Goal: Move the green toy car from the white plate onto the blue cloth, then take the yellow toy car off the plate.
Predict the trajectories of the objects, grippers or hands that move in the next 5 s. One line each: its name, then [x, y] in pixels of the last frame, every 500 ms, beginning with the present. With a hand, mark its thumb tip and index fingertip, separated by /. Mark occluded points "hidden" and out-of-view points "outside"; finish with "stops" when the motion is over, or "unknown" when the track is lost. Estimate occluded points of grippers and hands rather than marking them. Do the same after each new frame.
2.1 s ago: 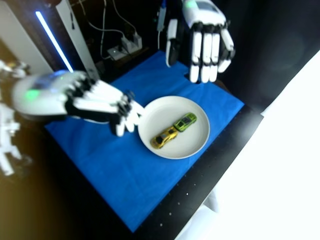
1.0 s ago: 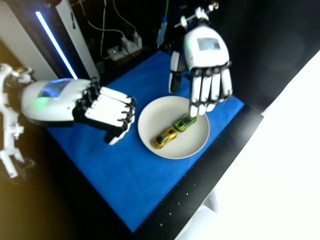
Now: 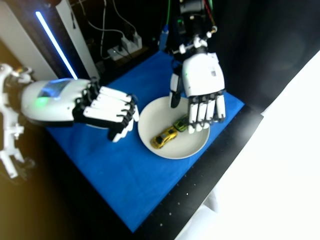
green toy car: [185, 122] [185, 122] [183, 120] [182, 117] stops
right robot hand: [173, 106]/[191, 133] [175, 109]/[190, 132] [179, 110]/[188, 131] [182, 111]/[190, 125] [183, 111]/[190, 124] [183, 105]/[189, 117] [178, 101]/[190, 123] [177, 104]/[188, 126] [176, 107]/[186, 129] [178, 109]/[185, 128] [178, 111]/[186, 125]

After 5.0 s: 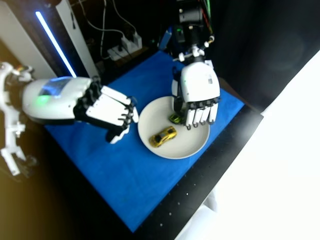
green toy car: [181, 118] [180, 107] [168, 89] [157, 77] [151, 81] [149, 87] [149, 91] stops
left robot hand: [110, 128]/[110, 143] [110, 128]/[112, 142] [111, 130]/[114, 144] [113, 131]/[118, 145] [113, 132]/[118, 146] [112, 132]/[116, 146] [114, 136]/[117, 149] [123, 144]/[125, 155] [136, 151]/[142, 154] [146, 155]/[156, 152] [157, 154]/[164, 152]
right robot hand: [178, 111]/[186, 125] [177, 100]/[187, 113] [164, 83]/[169, 95] [153, 72]/[154, 82] [145, 68]/[151, 85] [136, 63]/[154, 87] [137, 61]/[161, 84] [149, 63]/[170, 80] [153, 63]/[173, 78] stops

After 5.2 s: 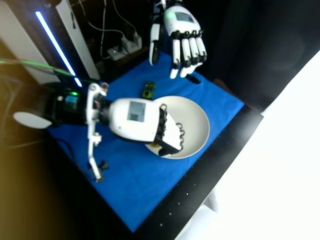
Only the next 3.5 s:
yellow toy car: [163, 136] hidden hidden hidden hidden [145, 134] [124, 126] hidden
left robot hand: [161, 154]/[167, 151] [165, 160]/[171, 155] [162, 162]/[168, 155] [154, 161]/[162, 156] [146, 156]/[154, 153] [125, 147]/[136, 146] [96, 137]/[107, 135] [86, 135]/[94, 131]

